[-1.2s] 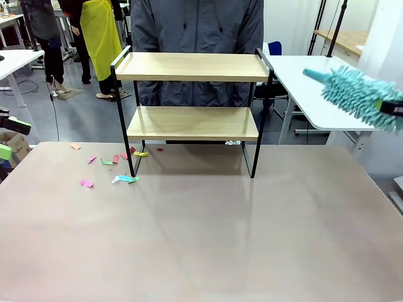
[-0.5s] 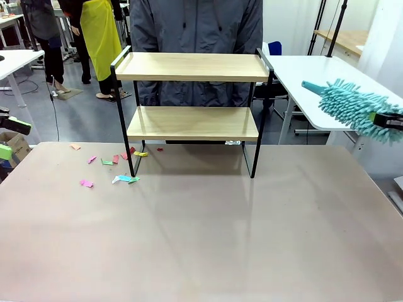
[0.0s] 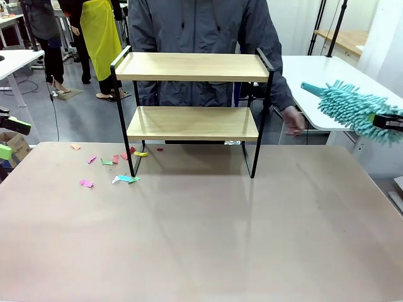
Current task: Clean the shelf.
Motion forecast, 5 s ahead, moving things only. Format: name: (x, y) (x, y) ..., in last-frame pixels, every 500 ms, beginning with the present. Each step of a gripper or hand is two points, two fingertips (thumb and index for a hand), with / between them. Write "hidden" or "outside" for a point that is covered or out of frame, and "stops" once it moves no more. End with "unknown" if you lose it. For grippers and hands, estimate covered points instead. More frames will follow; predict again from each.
teal microfiber duster: (356, 109) (356, 109) (355, 109) (355, 109) (357, 107) (358, 105) (360, 103) (360, 97) (308, 110) (234, 143) hidden
human hand: (301, 128)/(296, 134) (334, 82)/(320, 109) (325, 87)/(317, 99) (326, 86)/(318, 99) (326, 84)/(318, 97) (326, 82)/(318, 95) (327, 81)/(319, 94) (326, 80)/(319, 93) (322, 79)/(317, 91) outside outside
robot's right gripper: (373, 117)/(369, 117) (373, 117)/(369, 117) (373, 117)/(369, 117) (373, 117)/(369, 117) (385, 118)/(363, 116) outside outside stops

